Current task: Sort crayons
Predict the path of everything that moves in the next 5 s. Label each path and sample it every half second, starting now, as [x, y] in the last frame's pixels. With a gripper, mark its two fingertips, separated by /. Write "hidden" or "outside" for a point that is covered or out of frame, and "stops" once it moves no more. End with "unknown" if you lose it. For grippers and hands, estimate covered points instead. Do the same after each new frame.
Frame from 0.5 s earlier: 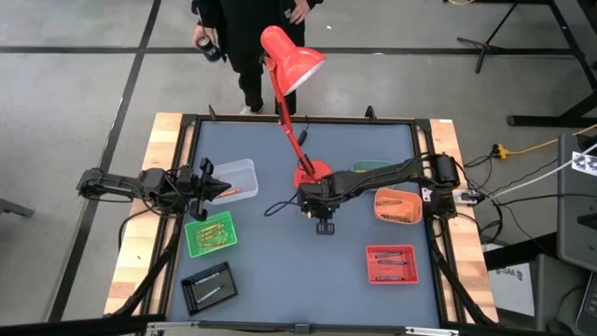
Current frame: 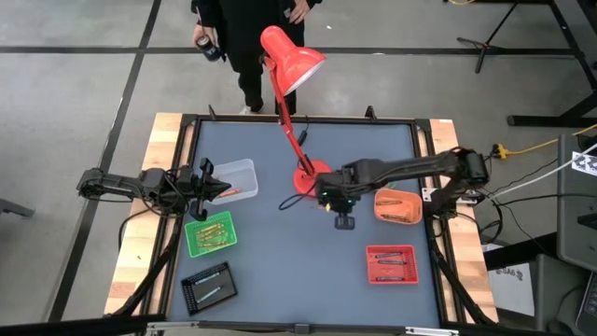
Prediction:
robot's right gripper: [334, 209]/[334, 209] [363, 204]/[364, 203] [396, 207]/[396, 206] [407, 209]/[407, 208] [405, 212]/[406, 205] [400, 206]/[400, 206] [372, 204]/[372, 204] [376, 200]/[376, 200] stops

